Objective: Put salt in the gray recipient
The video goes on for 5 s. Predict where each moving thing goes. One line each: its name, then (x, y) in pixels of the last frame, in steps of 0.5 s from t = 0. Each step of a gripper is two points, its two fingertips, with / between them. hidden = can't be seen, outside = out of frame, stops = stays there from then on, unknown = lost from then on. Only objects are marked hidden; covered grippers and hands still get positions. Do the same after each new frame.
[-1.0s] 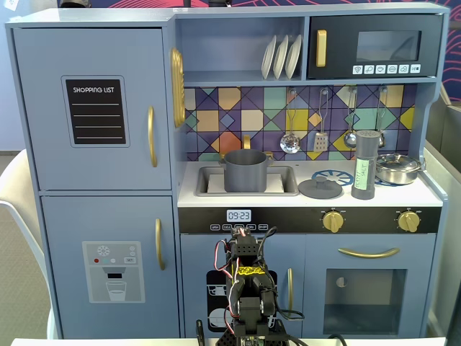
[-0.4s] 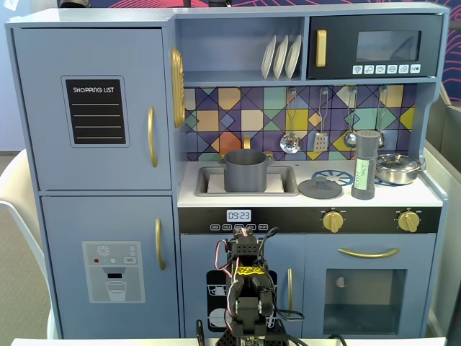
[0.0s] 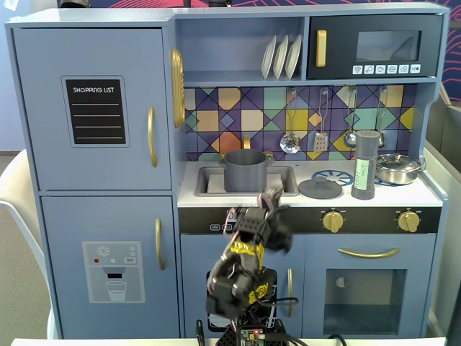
gray salt shaker with green label: (365, 165) (365, 165) (365, 165) (365, 165) (364, 159) (300, 136) (264, 122) (245, 115) (225, 107) (259, 113) (292, 119)
black robot gripper: (277, 228)/(289, 231) (344, 176)/(357, 179) (353, 159)/(377, 164) (357, 157)/(385, 161) (355, 152)/(379, 156) (297, 126)/(304, 143) (265, 112)/(260, 133) (251, 106)/(238, 123) (236, 99)/(215, 114) (263, 102)/(254, 121) (290, 105)/(293, 127)

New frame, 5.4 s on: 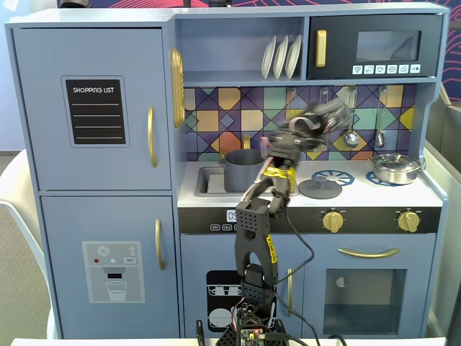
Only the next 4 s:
gray salt shaker with green label: (318, 123) (359, 140) (362, 154) (365, 164) stops
black robot gripper: (312, 107)/(324, 133) (348, 132)/(374, 134) (351, 146)/(378, 148) (355, 155)/(382, 158) (355, 165)/(382, 170) (287, 173)/(303, 176) (243, 187)/(251, 187) (243, 207)/(250, 207) (243, 227)/(248, 227)

